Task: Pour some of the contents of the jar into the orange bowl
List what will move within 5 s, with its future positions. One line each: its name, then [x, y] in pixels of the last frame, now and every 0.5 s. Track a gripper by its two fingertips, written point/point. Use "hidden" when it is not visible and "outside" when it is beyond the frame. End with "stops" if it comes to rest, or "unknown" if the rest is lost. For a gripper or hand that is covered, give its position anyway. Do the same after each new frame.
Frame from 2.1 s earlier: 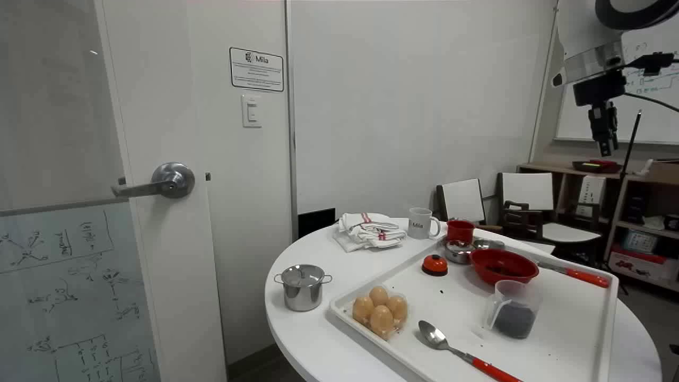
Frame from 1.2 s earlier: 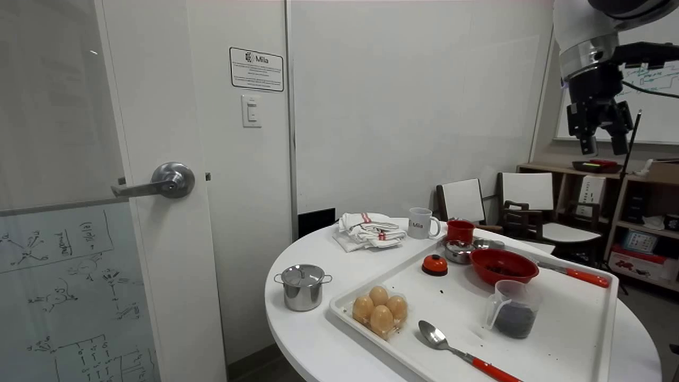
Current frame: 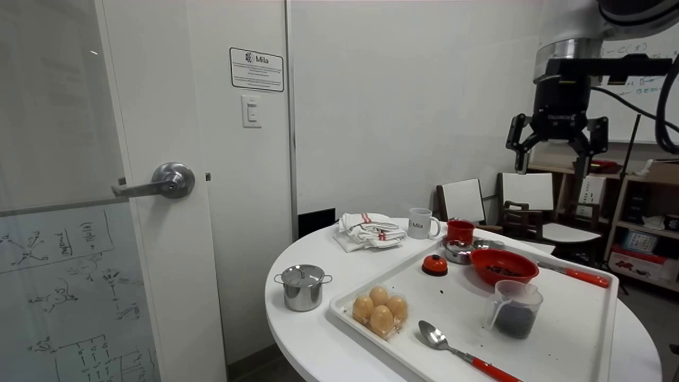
clear plastic measuring cup with dark contents: [515, 309] [515, 309] [515, 309] [515, 309] [515, 309] [515, 309] [515, 309] [514, 309] [513, 308] [512, 308] [508, 288]
gripper: [576, 178]/[523, 175] [566, 201]/[510, 194] [574, 232]/[513, 224] [578, 237]/[518, 230] [568, 262]/[512, 254] [558, 282]/[503, 275] [543, 289]/[492, 284] [524, 295]/[482, 285] [516, 307]/[490, 300] [507, 306]/[494, 302] [508, 285]/[495, 284]

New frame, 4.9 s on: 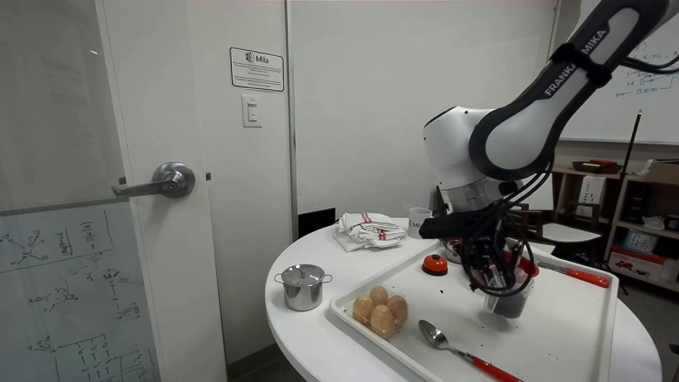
clear plastic measuring cup with dark contents: [507, 292] [514, 264] [512, 246] [517, 253] [510, 241] [487, 227] [490, 220] [497, 217] [501, 212] [507, 204] [503, 218]
gripper: [507, 290]/[493, 288] [520, 255]/[506, 256] [522, 234]/[508, 236] [523, 238]/[509, 240] [514, 223]/[502, 224] [492, 208]/[482, 209] [498, 203]/[488, 203] [511, 202]/[501, 201] [519, 196]/[508, 194] [530, 187]/[519, 185] [528, 191]/[517, 188]

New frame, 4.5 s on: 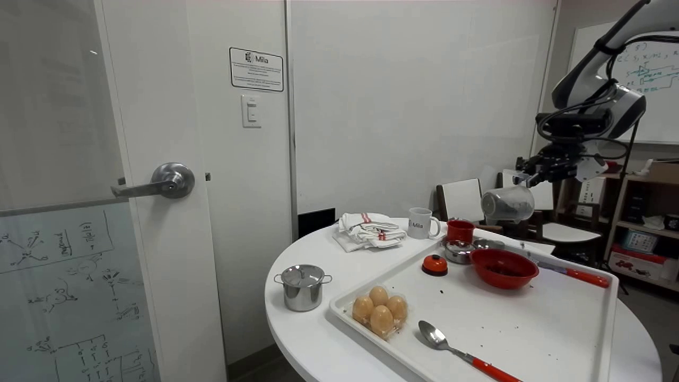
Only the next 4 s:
clear plastic measuring cup with dark contents: [507, 203] [504, 217] [500, 232] [497, 246] [506, 260] [510, 265] [506, 275] [498, 290] [490, 306]
gripper: [529, 187]/[518, 185] [529, 190]/[517, 187] [510, 209]/[498, 205] [514, 229]/[500, 227] [517, 243]/[503, 243] [513, 256]/[499, 256] [512, 271]/[498, 273] [503, 291]/[490, 292] [490, 302]/[477, 302]

